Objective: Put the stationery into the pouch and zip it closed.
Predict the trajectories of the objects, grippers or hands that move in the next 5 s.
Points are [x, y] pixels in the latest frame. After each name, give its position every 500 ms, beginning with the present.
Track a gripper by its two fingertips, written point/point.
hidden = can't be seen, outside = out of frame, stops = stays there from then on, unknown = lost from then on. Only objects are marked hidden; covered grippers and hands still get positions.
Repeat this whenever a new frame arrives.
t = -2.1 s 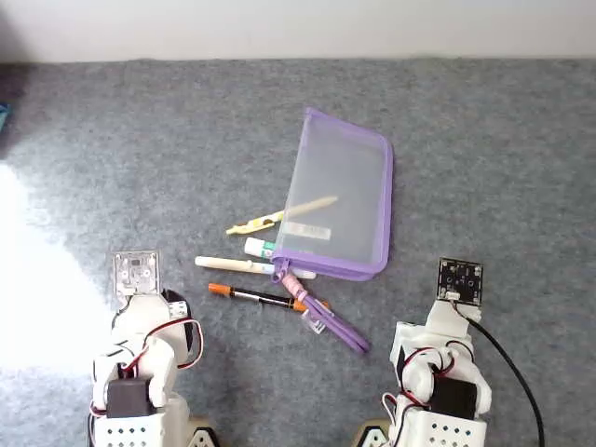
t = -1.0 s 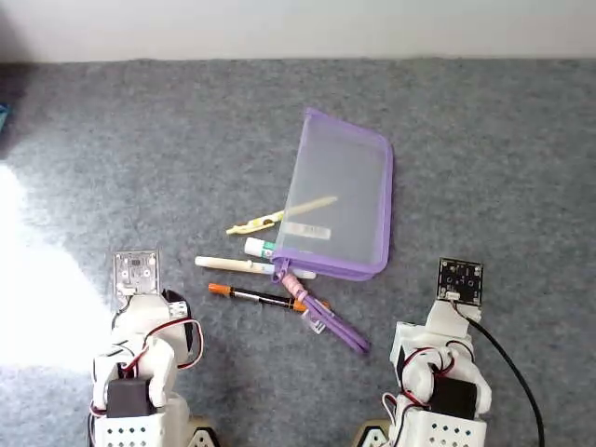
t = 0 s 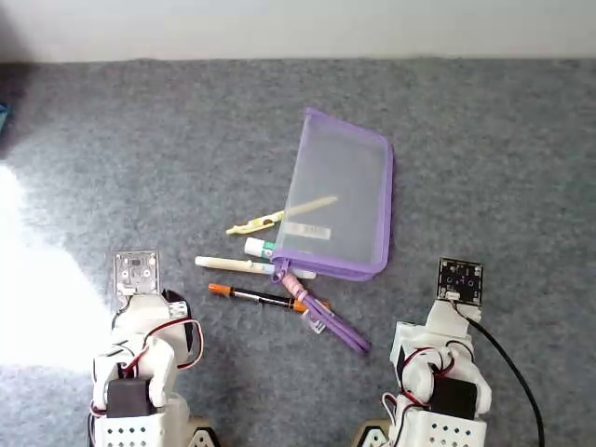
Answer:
right gripper: [434, 315]/[443, 317] [421, 301]/[434, 300] [408, 287]/[425, 283] [361, 287]/[381, 276] [313, 288]/[338, 269] [294, 291]/[320, 270] [294, 298]/[319, 277] [294, 304]/[318, 284] [298, 303]/[312, 291] [299, 298]/[307, 291] [302, 290]/[310, 282]

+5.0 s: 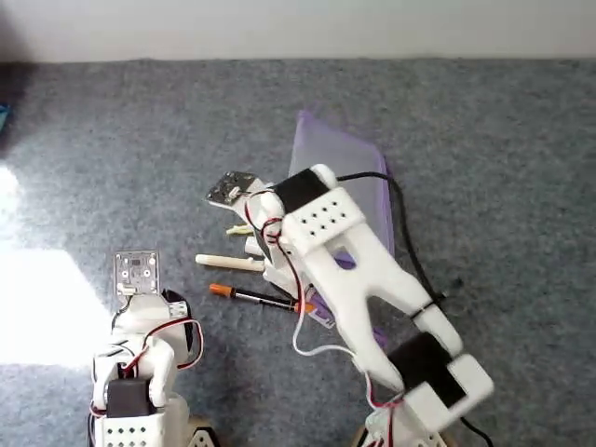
purple mesh zipper pouch: [336, 197] [332, 200] [334, 206] [340, 215] [341, 218] [339, 219] [336, 217] [336, 217] [338, 213] [341, 211] [340, 209]
left gripper: [147, 300]/[156, 300] [147, 300]/[156, 300] [152, 297]/[162, 298] [161, 292]/[171, 295] [177, 273]/[196, 280] [197, 246]/[230, 258] [210, 232]/[254, 246] [245, 238]/[288, 259] [267, 229]/[303, 254] [266, 223]/[302, 248] [260, 223]/[301, 241]
right gripper: [302, 290]/[310, 282] [304, 280]/[313, 273] [312, 287]/[322, 279] [324, 303]/[333, 296] [327, 302]/[337, 294] [325, 288]/[334, 280] [323, 280]/[332, 271] [323, 280]/[332, 271] [324, 280]/[333, 271] [324, 284]/[333, 275] [340, 280]/[349, 270]

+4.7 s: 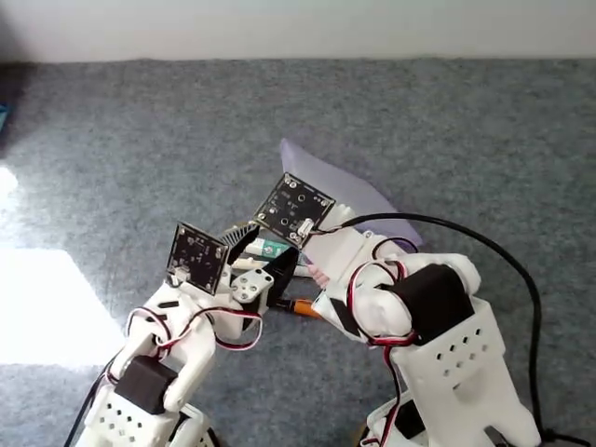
purple mesh zipper pouch: [342, 211] [338, 207] [339, 215] [339, 218] [338, 216] [335, 213] [335, 211] [337, 211] [334, 213] [330, 217] [326, 221]
left gripper: [260, 223]/[299, 246] [261, 223]/[302, 238] [272, 230]/[313, 249] [276, 247]/[316, 265] [272, 241]/[311, 259] [263, 238]/[297, 253] [267, 238]/[287, 247] [278, 240]/[283, 244] [270, 243]/[275, 246] [257, 244]/[263, 246] [244, 246]/[250, 247]
right gripper: [324, 287]/[333, 277] [350, 275]/[359, 265] [350, 275]/[359, 265] [350, 275]/[359, 265] [340, 281]/[350, 272] [336, 284]/[346, 275] [335, 285]/[345, 276] [337, 288]/[346, 279] [354, 290]/[363, 281] [388, 286]/[397, 277] [422, 283]/[431, 274]

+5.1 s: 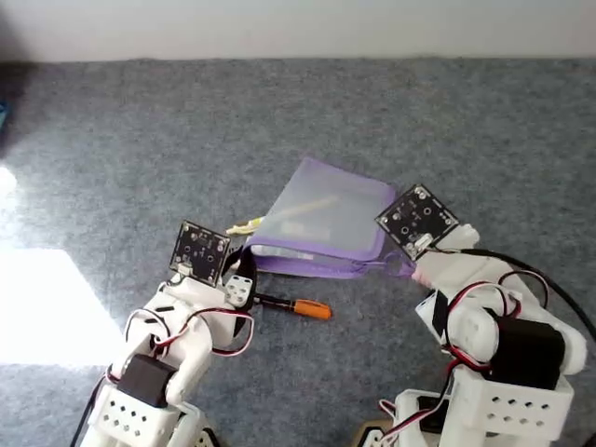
purple mesh zipper pouch: [325, 222] [336, 227] [342, 230] [335, 228] [306, 207] [256, 207] [219, 227] [212, 233] [187, 238] [175, 243] [170, 250]
left gripper: [241, 246]/[248, 247] [259, 246]/[280, 258] [274, 247]/[302, 265] [274, 241]/[294, 252] [241, 213]/[254, 218] [185, 207]/[195, 211] [151, 226]/[160, 228] [145, 235]/[154, 237] [121, 244]/[130, 245] [113, 249]/[121, 250] [108, 251]/[116, 252]
right gripper: [429, 282]/[438, 273] [427, 286]/[435, 276] [424, 288]/[433, 278] [423, 288]/[431, 279] [418, 279]/[427, 269] [378, 259]/[387, 249] [329, 232]/[337, 223] [305, 223]/[313, 214] [280, 223]/[288, 214] [268, 229]/[276, 220] [272, 238]/[289, 223]

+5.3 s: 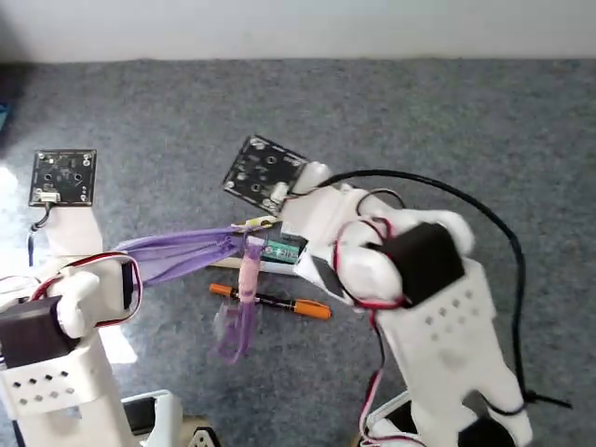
purple mesh zipper pouch: [171, 255] [172, 255] [173, 255] [173, 255] [173, 255] [173, 255] [173, 255] [173, 254] [174, 247] [175, 240] [175, 240]
white eraser: hidden hidden [306, 232] hidden hidden hidden hidden hidden hidden [207, 216] [204, 232]
left gripper: [108, 251]/[116, 252] [108, 252]/[116, 253] [108, 252]/[116, 253] [108, 253]/[116, 254] [108, 253]/[116, 254] [108, 253]/[116, 254] [108, 253]/[116, 254] [108, 251]/[116, 252] [106, 242]/[114, 243] [104, 232]/[113, 233] [104, 232]/[113, 233]
right gripper: [289, 245]/[318, 223] [310, 239]/[338, 222] [331, 234]/[359, 220] [299, 242]/[319, 215] [302, 237]/[311, 223] [314, 232]/[323, 218] [326, 227]/[336, 214] [322, 223]/[334, 210] [253, 220]/[276, 205] [185, 217]/[219, 201] [184, 226]/[217, 210]

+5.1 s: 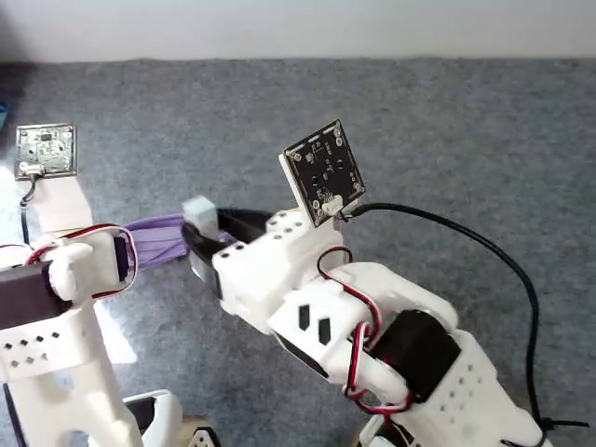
white eraser: [203, 235] [164, 233] [157, 238] [168, 246] stops
yellow pen: hidden [281, 216] [281, 216] [281, 216] [281, 216] [281, 216] [281, 216] [285, 216] [297, 217] [326, 229] [356, 245]
right gripper: [183, 227]/[217, 212] [143, 225]/[170, 206] [146, 228]/[170, 206] [182, 232]/[207, 208] [238, 228]/[262, 207] [293, 223]/[318, 206] [296, 226]/[316, 206] [283, 224]/[294, 209] [295, 222]/[302, 213] [323, 233]/[330, 224] [349, 247]/[357, 239]

